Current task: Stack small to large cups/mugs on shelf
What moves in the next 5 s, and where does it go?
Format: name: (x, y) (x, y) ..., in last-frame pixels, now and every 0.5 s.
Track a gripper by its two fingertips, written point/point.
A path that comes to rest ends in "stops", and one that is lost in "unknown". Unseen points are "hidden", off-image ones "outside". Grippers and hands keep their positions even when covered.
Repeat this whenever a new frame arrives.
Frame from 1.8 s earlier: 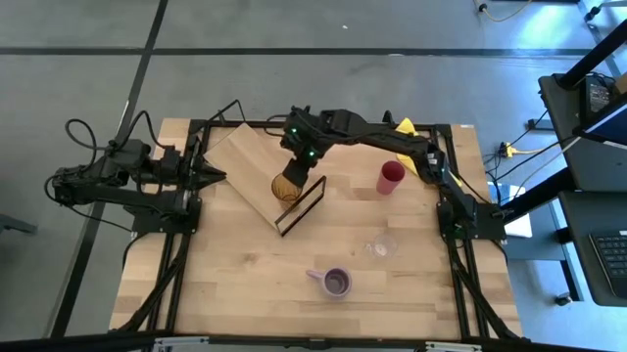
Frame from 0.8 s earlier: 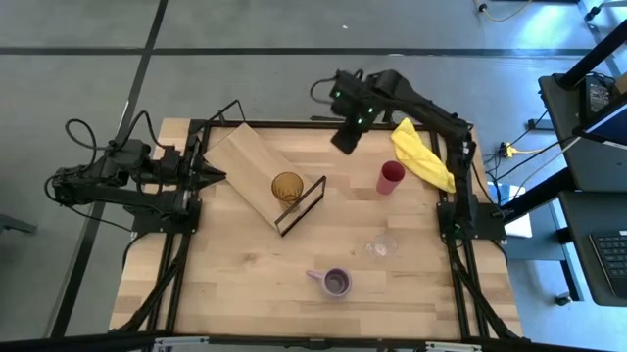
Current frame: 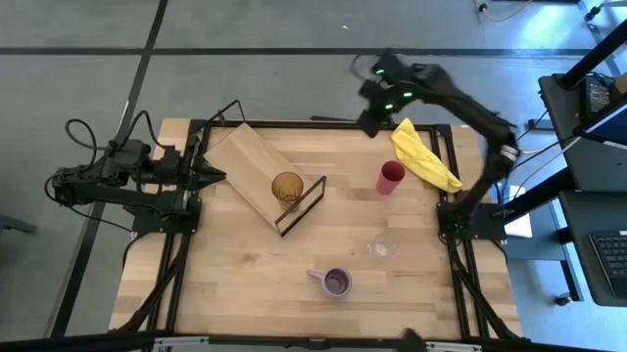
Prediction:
red plastic cup: (390, 178) (390, 178) (390, 178) (390, 178) (386, 174) (374, 154) (345, 130) (303, 136) (278, 153) (263, 158) (259, 156)
robot's right gripper: (356, 126)/(358, 124) (405, 147)/(408, 146) (400, 164)/(408, 162) (397, 168)/(406, 165) (393, 169)/(398, 168) (391, 145)/(392, 145) (359, 113)/(359, 113) (311, 131)/(311, 131) (286, 144)/(286, 144) (276, 140)/(276, 140) (271, 140)/(271, 140)

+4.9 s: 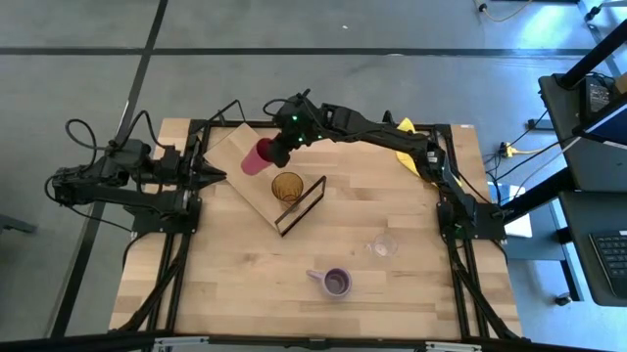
red plastic cup: (258, 156) (263, 152) (269, 148) (271, 147) (271, 149) (271, 153) (271, 155) (274, 156) (272, 153) stops
robot's left gripper: (227, 175)/(227, 177) (227, 175)/(227, 177) (227, 174)/(227, 176) (188, 141)/(187, 143) (202, 131)/(201, 133) (239, 150)/(239, 152) (260, 140)/(260, 141) (267, 144)/(267, 145) (257, 131)/(257, 131) (256, 119)/(256, 119) (258, 122)/(258, 123)
robot's right gripper: (270, 142)/(271, 142) (281, 131)/(282, 130) (281, 132)/(281, 132) (283, 133)/(283, 133) (283, 134)/(283, 134) (280, 139)/(281, 139) (278, 142)/(278, 141) (278, 140)/(279, 139) (281, 132)/(281, 131) (288, 117)/(288, 117) (283, 124)/(283, 124)

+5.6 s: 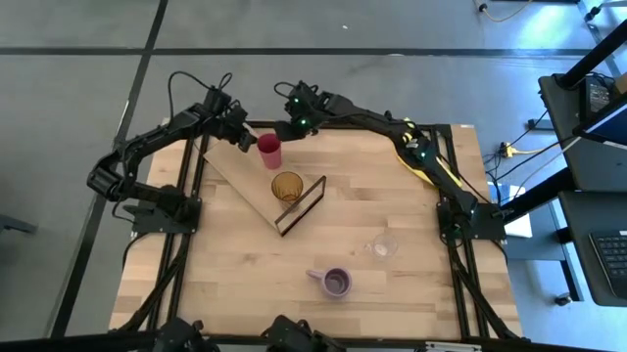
red plastic cup: (269, 151) (268, 159) (267, 167) (266, 171) (266, 174) (265, 176) stops
robot's left gripper: (260, 140)/(260, 141) (264, 154)/(264, 154) (264, 159)/(264, 160) (264, 168)/(264, 168) (257, 163)/(257, 163) (253, 161)/(253, 161) (251, 158)/(251, 158) (248, 153)/(248, 154) (241, 168)/(241, 168) (244, 188)/(244, 188) (254, 195)/(254, 195)
robot's right gripper: (280, 140)/(280, 140) (276, 148)/(277, 148) (277, 162)/(277, 162) (277, 162)/(277, 162) (275, 167)/(275, 167) (274, 170)/(274, 170) (274, 156)/(275, 156) (281, 134)/(282, 133) (313, 106)/(314, 105) (320, 94)/(321, 92) (320, 92)/(322, 90)

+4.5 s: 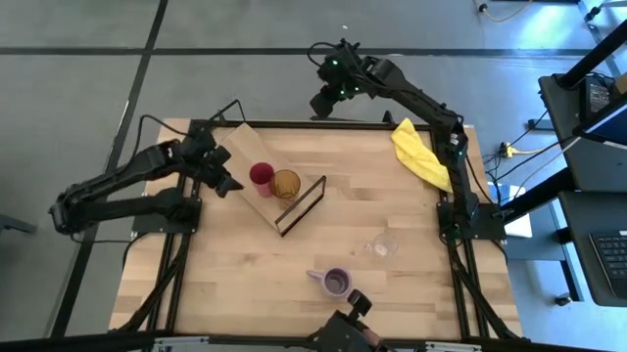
robot's left gripper: (244, 188)/(244, 188) (254, 195)/(254, 195) (257, 188)/(258, 188) (256, 193)/(256, 193) (247, 193)/(247, 193) (250, 208)/(250, 210) (267, 193)/(266, 197) (298, 194)/(298, 200) (308, 206)/(304, 213) (319, 206)/(318, 215) (307, 250)/(303, 260)
robot's right gripper: (320, 94)/(321, 92) (320, 92)/(322, 90) (319, 90)/(321, 89) (320, 96)/(322, 95) (335, 112)/(337, 109) (339, 139)/(341, 130) (339, 152)/(339, 141) (360, 132)/(361, 119) (374, 138)/(376, 124) (365, 140)/(367, 128) (357, 134)/(358, 122)

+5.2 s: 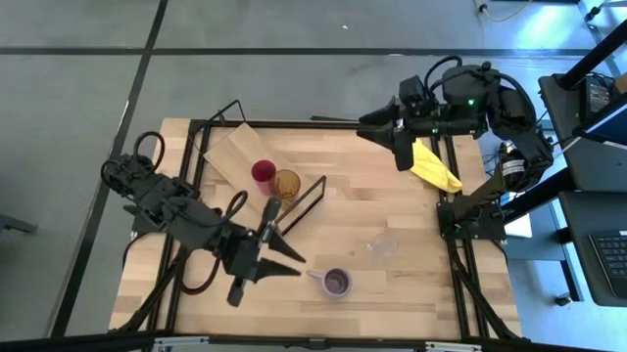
robot's left gripper: (303, 262)/(299, 272) (291, 238)/(286, 248) (321, 249)/(317, 256) (319, 268)/(316, 275) (328, 285)/(323, 291) (331, 287)/(327, 294) (333, 288)/(329, 298) (331, 291)/(325, 301) (331, 289)/(325, 298) (332, 281)/(327, 290) (324, 286)/(322, 290)
robot's right gripper: (356, 133)/(359, 121) (356, 139)/(358, 127) (359, 146)/(362, 134) (363, 151)/(366, 140) (362, 153)/(365, 141) (361, 158)/(364, 147) (362, 167)/(365, 155) stops

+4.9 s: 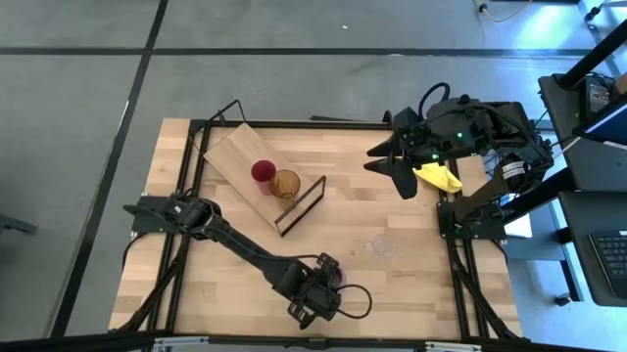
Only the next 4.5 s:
lavender mug: (330, 280) (334, 277) (313, 260) (295, 235) (282, 183) (253, 132) (231, 141) (237, 161) (244, 162) (246, 161)
robot's left gripper: (327, 285)/(324, 290) (327, 287)/(325, 289) (315, 277)/(315, 279) (287, 271)/(287, 273) (284, 192)/(286, 195) (249, 120)/(250, 122) (228, 153)/(229, 155) (243, 167)/(244, 169) (249, 163)/(249, 165) (251, 166)/(252, 168)
robot's right gripper: (364, 167)/(367, 155) (364, 166)/(367, 154) (365, 169)/(368, 157) (367, 177)/(369, 164) (369, 185)/(370, 172) (369, 186)/(371, 173) (369, 184)/(371, 172) stops

